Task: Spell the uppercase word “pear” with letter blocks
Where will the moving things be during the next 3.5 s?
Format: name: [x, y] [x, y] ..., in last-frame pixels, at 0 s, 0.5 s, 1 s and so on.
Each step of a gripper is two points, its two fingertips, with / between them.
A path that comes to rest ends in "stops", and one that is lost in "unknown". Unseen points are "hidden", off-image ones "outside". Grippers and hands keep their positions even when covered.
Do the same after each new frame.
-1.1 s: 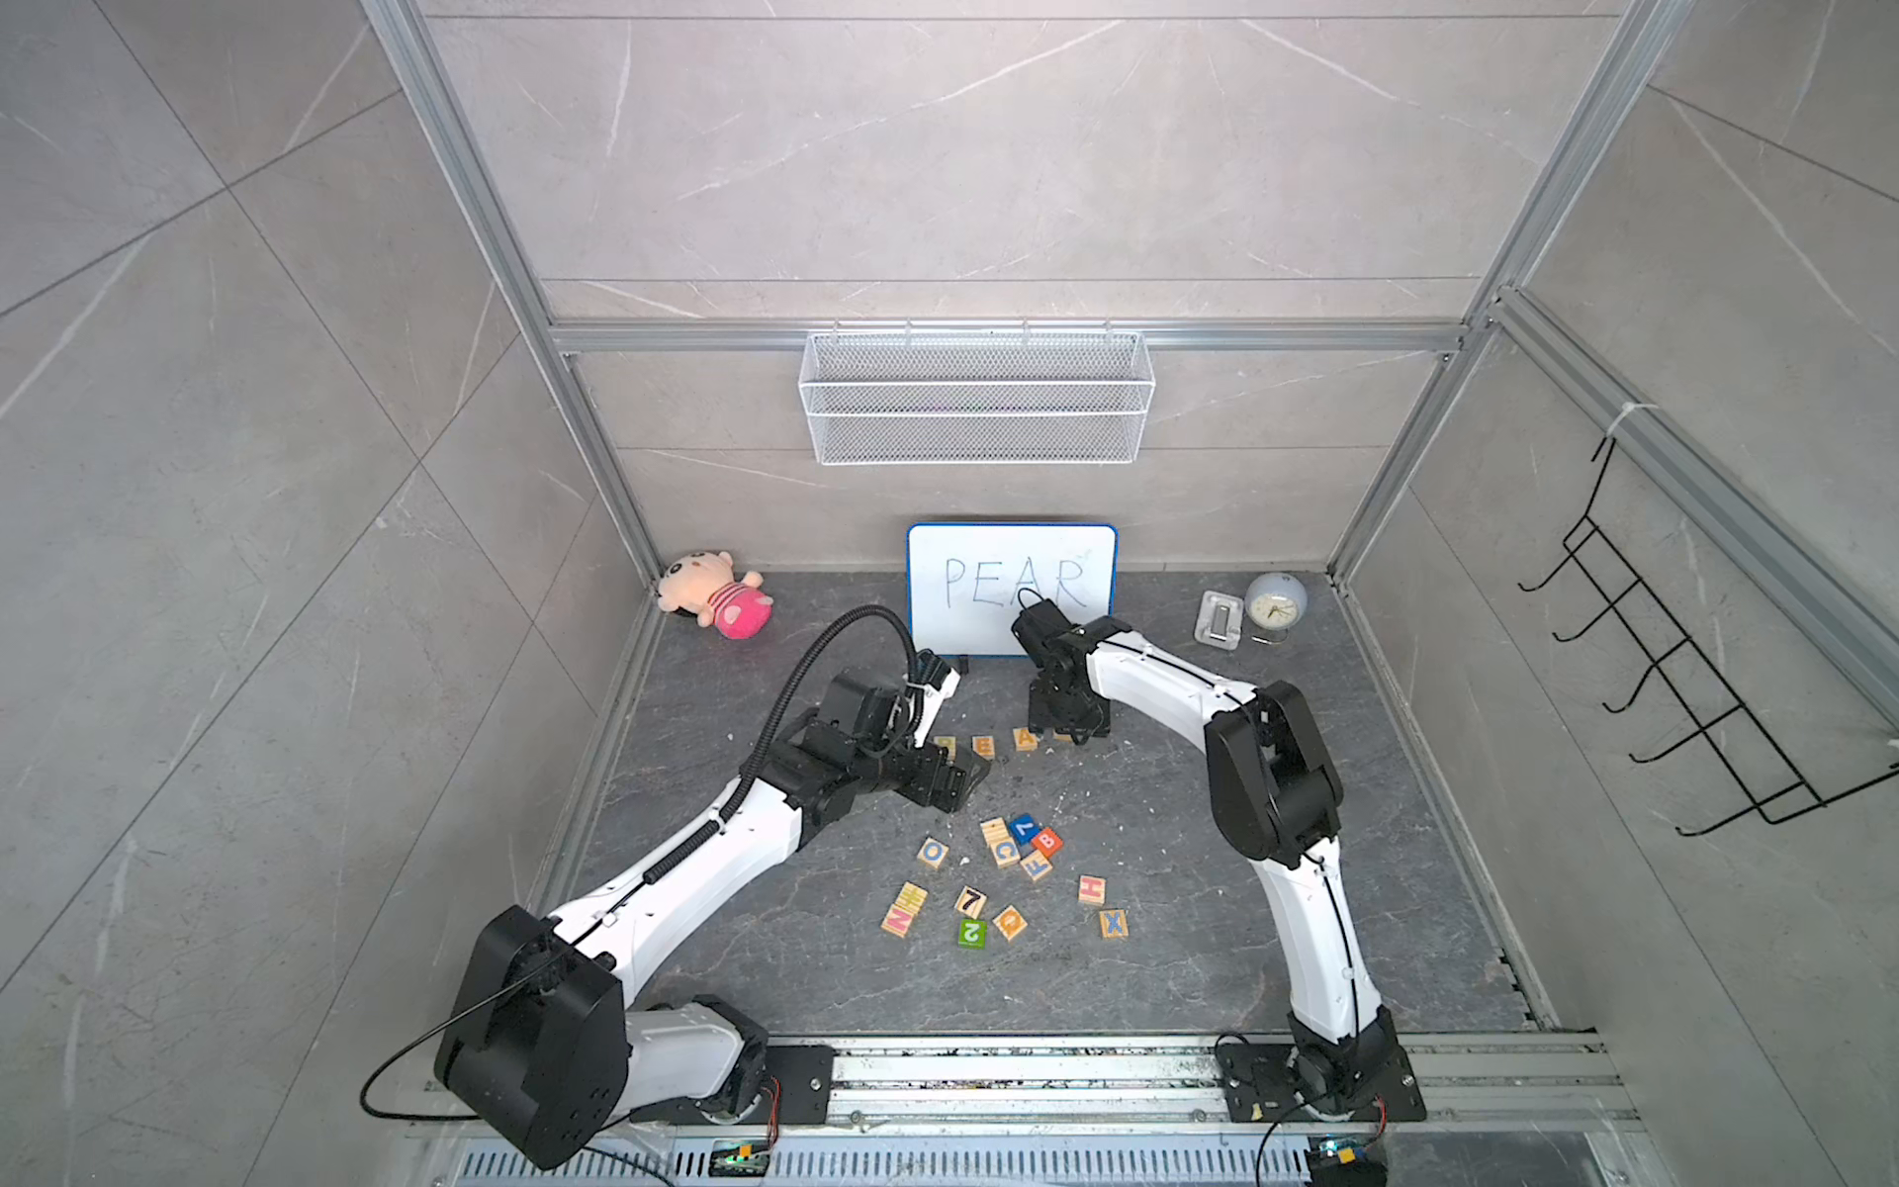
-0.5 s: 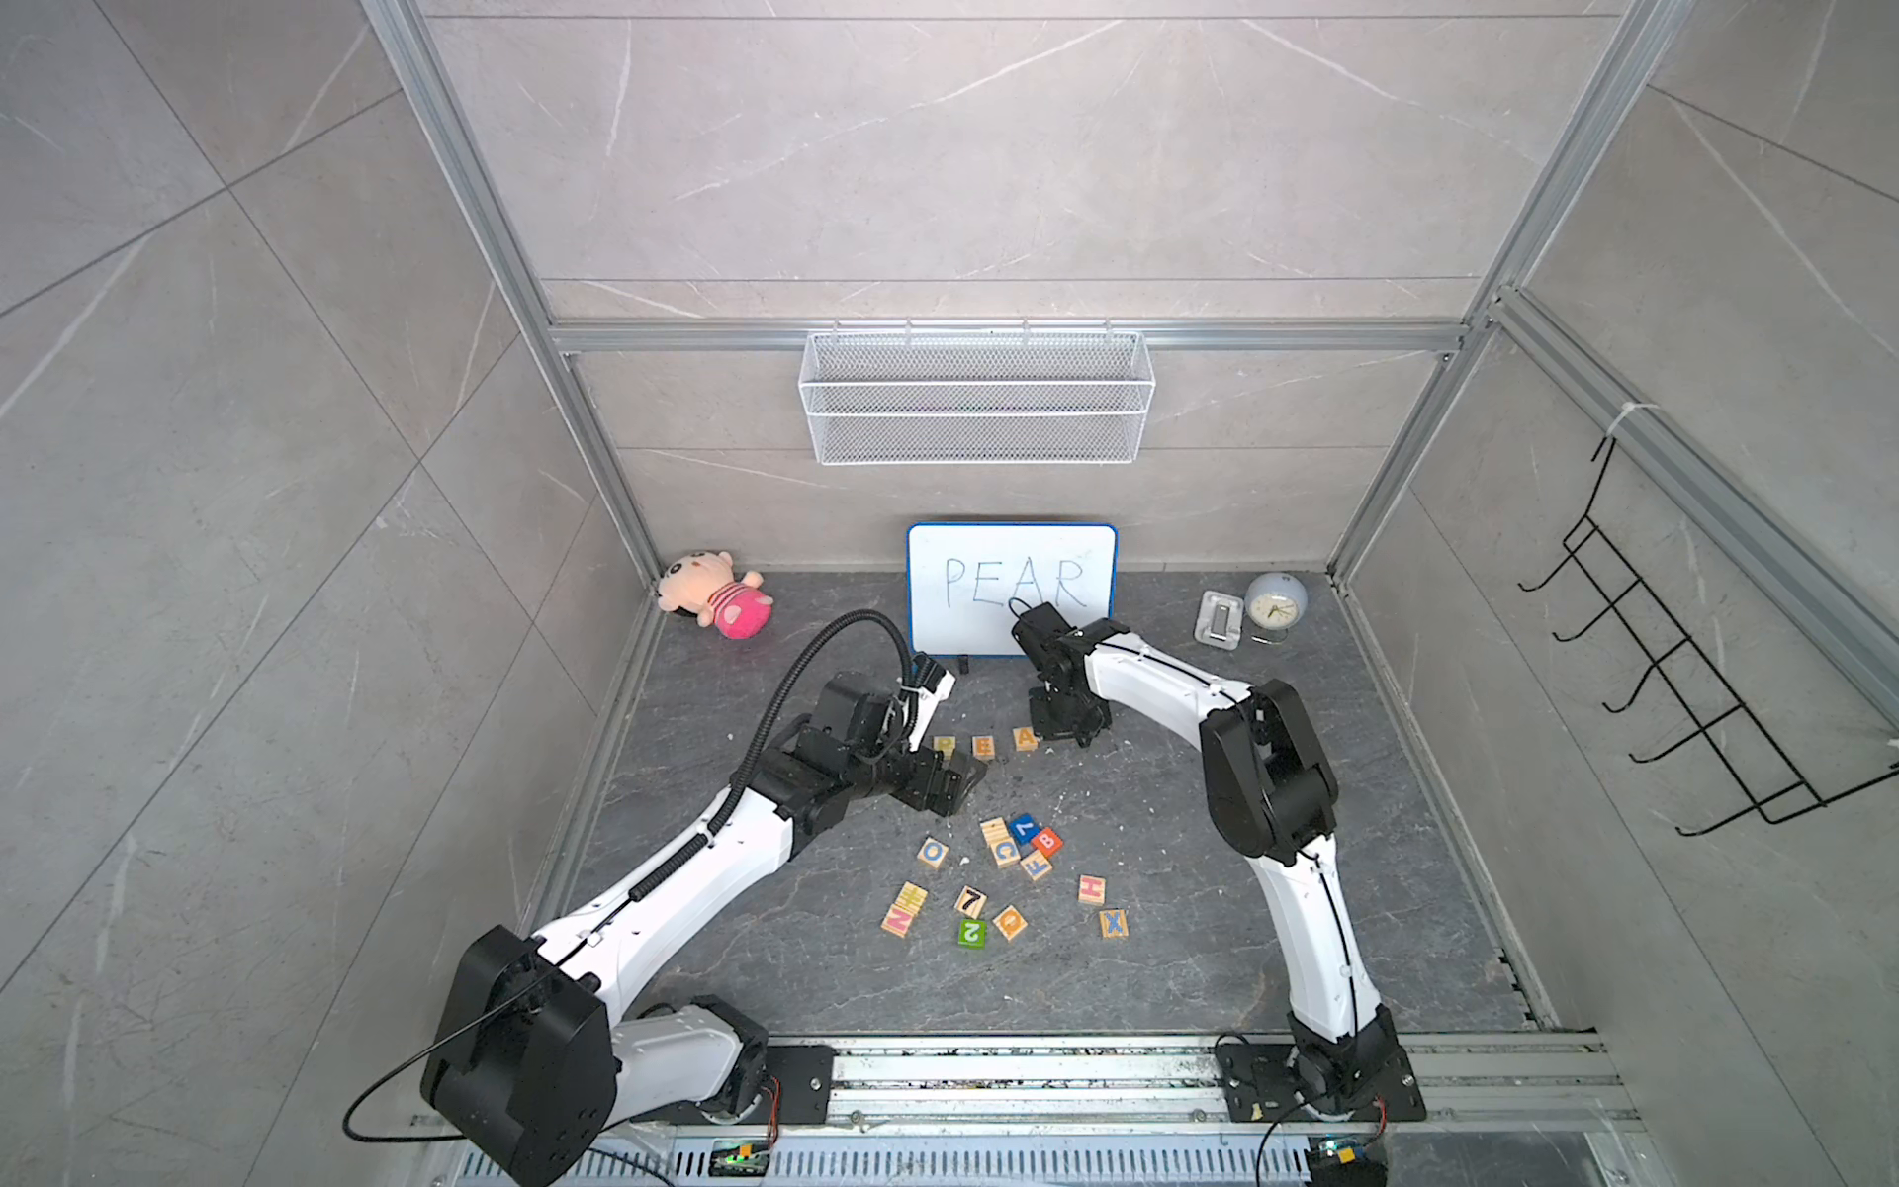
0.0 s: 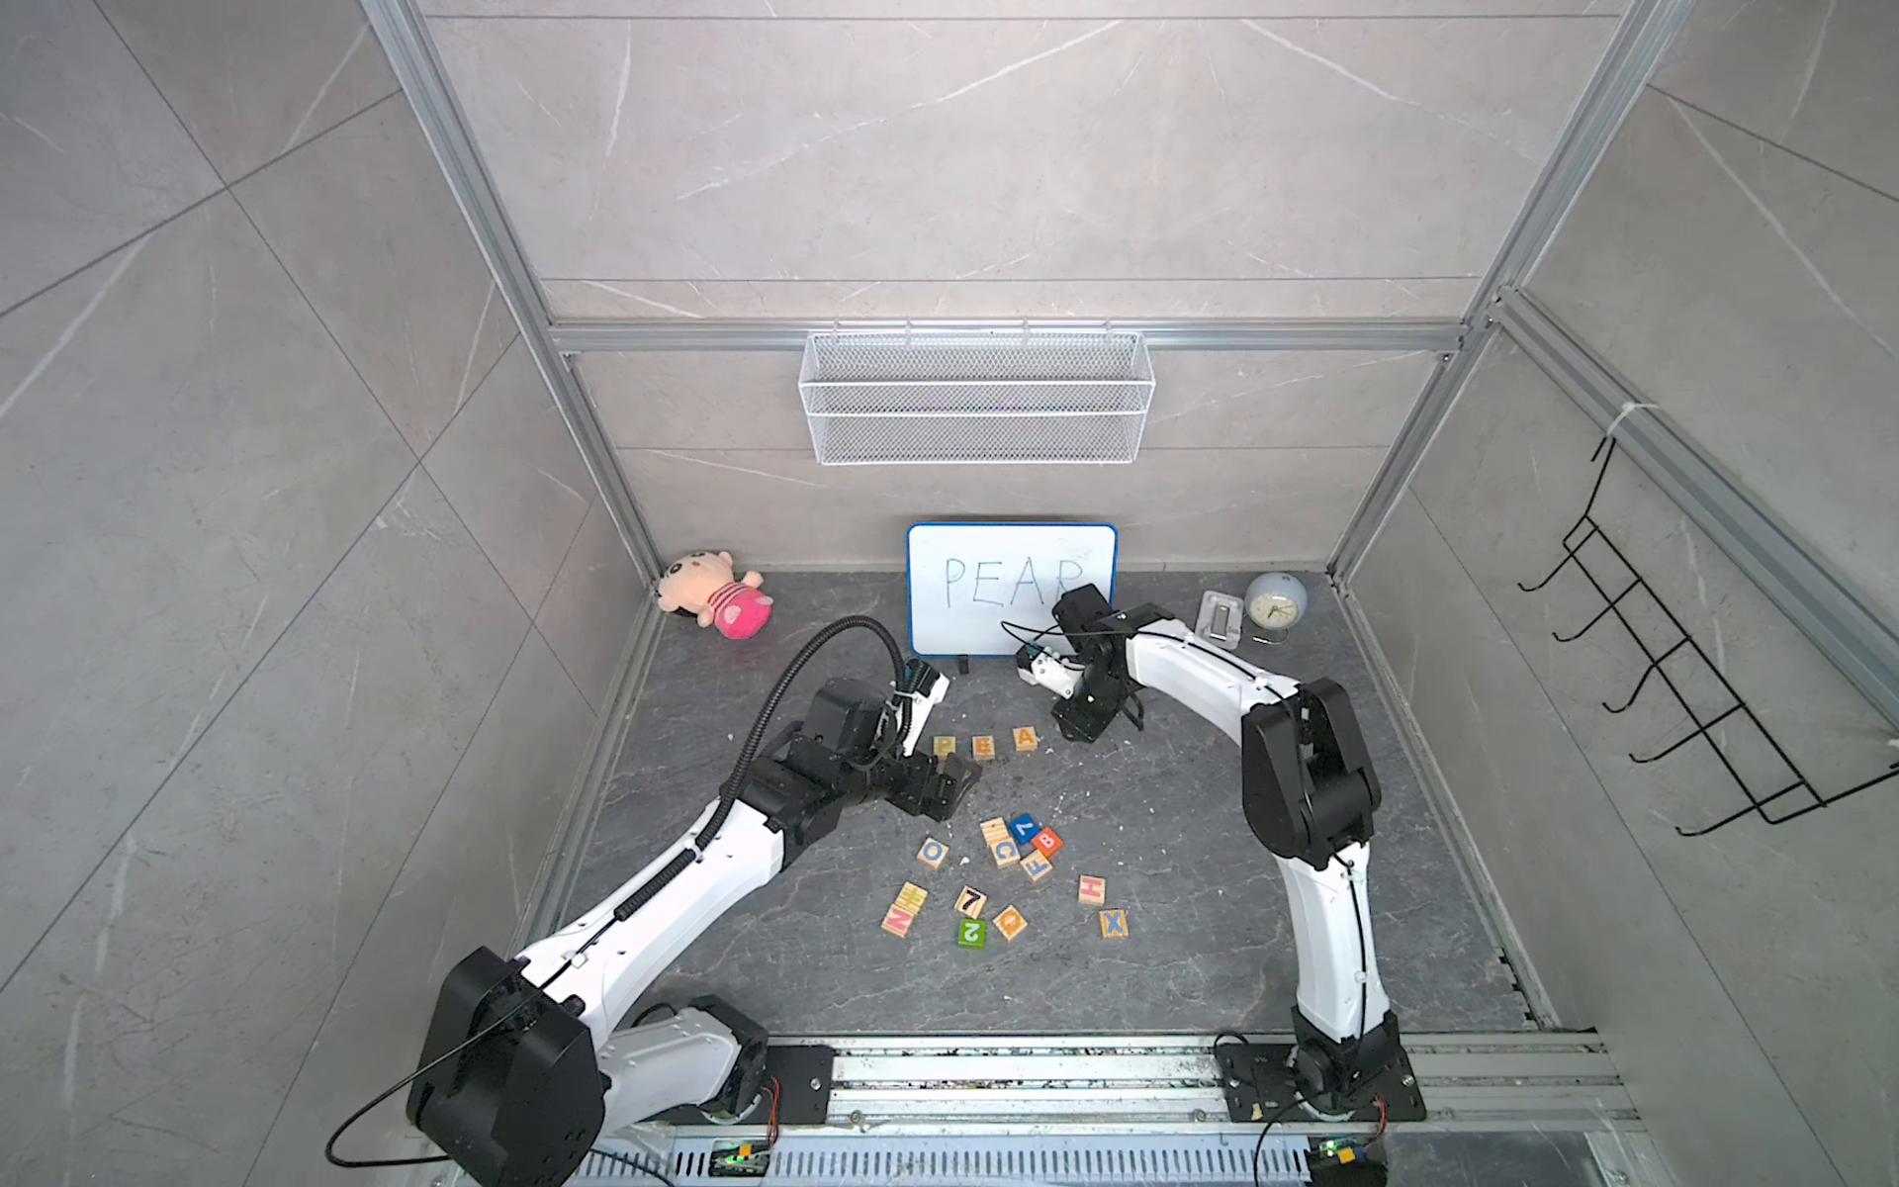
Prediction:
robot's left gripper: [918, 741]/[978, 773] [913, 743]/[974, 775] [913, 744]/[974, 776] [912, 744]/[974, 776] [924, 718]/[987, 750] [880, 733]/[951, 757] [729, 785]/[808, 784] [724, 763]/[798, 761]
robot's right gripper: [1069, 737]/[1081, 720] [1068, 740]/[1071, 720] [1069, 749]/[1069, 728] [1069, 759]/[1067, 719] [1054, 686]/[1073, 635] [1099, 770]/[1159, 750] [1191, 783]/[1270, 777] [1184, 743]/[1259, 737]

